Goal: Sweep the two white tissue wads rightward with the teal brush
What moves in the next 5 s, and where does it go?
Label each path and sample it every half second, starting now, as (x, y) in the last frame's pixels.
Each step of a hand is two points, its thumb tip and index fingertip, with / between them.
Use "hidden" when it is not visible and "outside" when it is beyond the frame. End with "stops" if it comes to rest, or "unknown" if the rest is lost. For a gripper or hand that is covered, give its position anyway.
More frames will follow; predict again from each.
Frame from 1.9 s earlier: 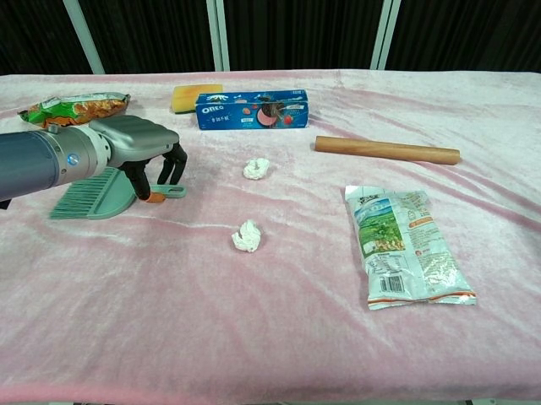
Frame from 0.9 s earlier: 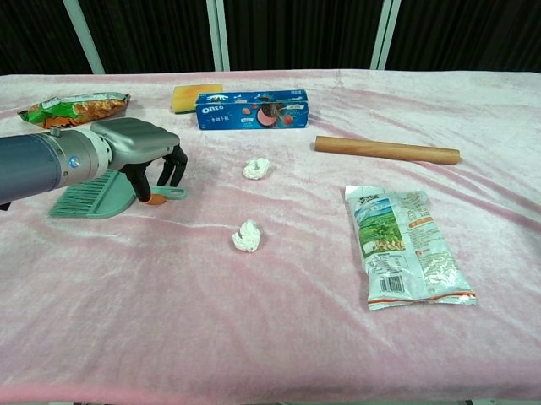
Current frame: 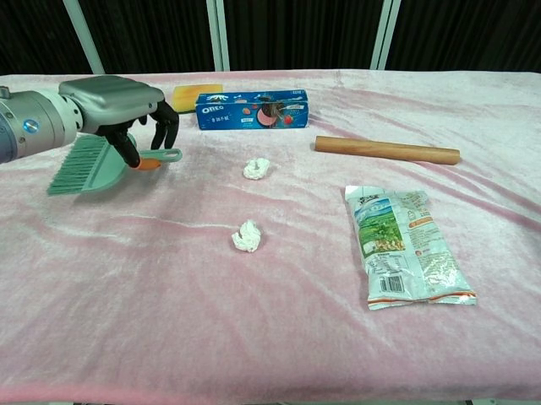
teal brush: (102, 162) (138, 164) (208, 178) (259, 190) (252, 204) (254, 205) (257, 154) (245, 74) (233, 125) (250, 141) (278, 141)
five-fingered robot hand: (158, 165)/(155, 149) (189, 148)/(186, 134) (257, 150)/(255, 137) (311, 163)/(306, 150) (310, 184)/(300, 170) (312, 184)/(299, 171) (311, 127)/(297, 116) (295, 43)/(280, 33) (277, 99)/(269, 89) (290, 112)/(284, 103) (318, 110)/(310, 102)

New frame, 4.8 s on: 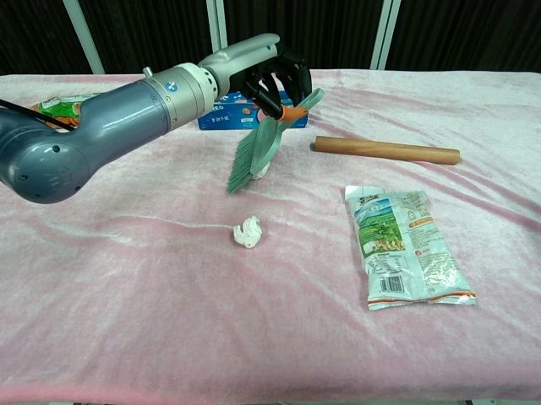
teal brush: (265, 141) (297, 142) (358, 100) (289, 115) (197, 182) (213, 213) (276, 201) (341, 150) (333, 93) (220, 99) (152, 144)
white tissue wad: (258, 169) hidden (316, 169) (313, 170) (313, 170) (313, 170) (313, 170) hidden (313, 170) stops
white tissue wad: (248, 232) (248, 232) (248, 232) (248, 232) (248, 232) (248, 232) (257, 230) hidden (341, 243) stops
five-fingered robot hand: (305, 111)/(298, 103) (336, 108)/(327, 101) (384, 33)/(374, 26) (327, 65)/(321, 56) (240, 149)/(233, 139) (268, 192)/(261, 179) (332, 175)/(320, 165) (388, 95)/(372, 87) (372, 23)/(359, 15) (260, 58)/(256, 45) (197, 120)/(192, 108)

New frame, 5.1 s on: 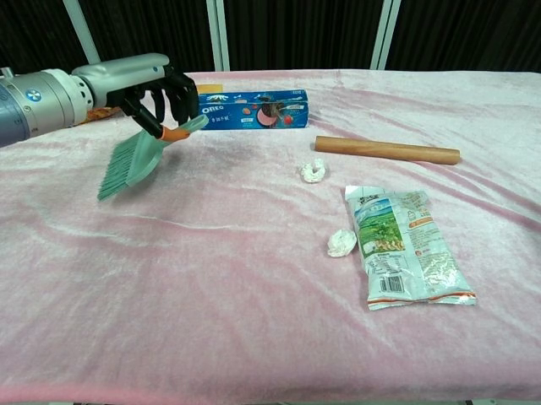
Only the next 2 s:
teal brush: (142, 155) (145, 183) stops
five-fingered robot hand: (188, 134)/(183, 123) (197, 181)/(194, 168) (185, 190)/(227, 136) (131, 132)/(181, 57) outside

